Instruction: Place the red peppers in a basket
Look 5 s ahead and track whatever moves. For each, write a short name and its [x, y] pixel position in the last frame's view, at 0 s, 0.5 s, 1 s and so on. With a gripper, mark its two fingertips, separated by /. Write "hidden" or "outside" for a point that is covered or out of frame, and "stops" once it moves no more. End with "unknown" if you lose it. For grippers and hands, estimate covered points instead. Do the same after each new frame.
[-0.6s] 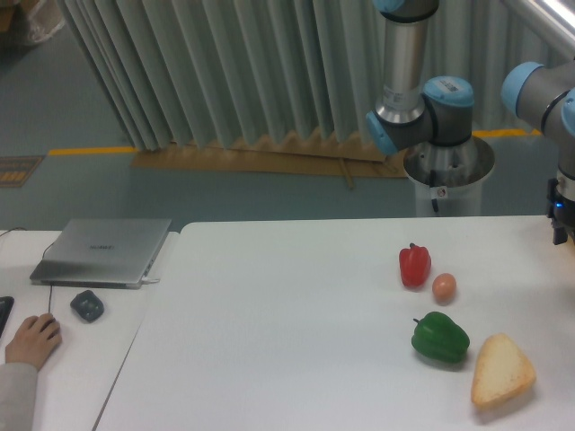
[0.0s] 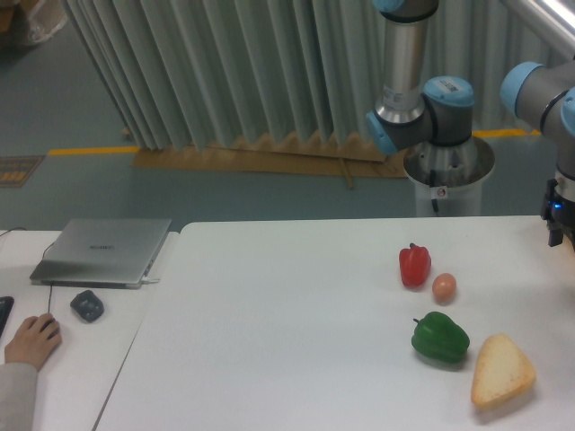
gripper: outside/[557, 246] outside/[552, 248] [568, 288]/[526, 256] [523, 283]/[480, 258] [471, 275]/[437, 247] [467, 275]/[420, 266] [442, 268]/[398, 260] [438, 264]/[396, 255] [446, 268]/[404, 258] [440, 269]/[400, 259] [435, 271]/[400, 263]

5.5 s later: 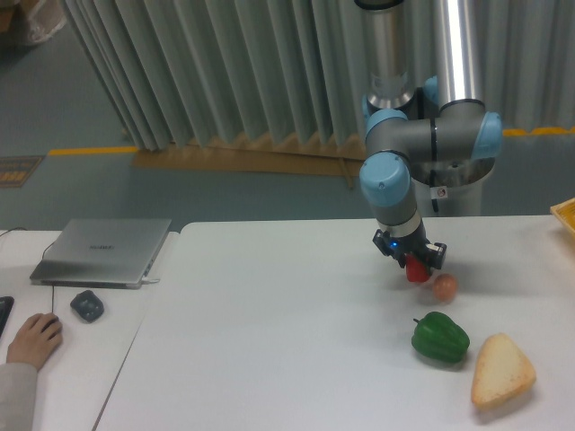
red bell pepper: [416, 265] [419, 260] [445, 255] [477, 250] [519, 246] [554, 238] [573, 229] hidden hidden hidden hidden
gripper: [428, 271]/[410, 267] [429, 269]/[411, 264] [452, 260]/[434, 251] [482, 258]/[464, 247] [534, 254]/[516, 241] [568, 244]/[552, 230] outside outside outside outside outside

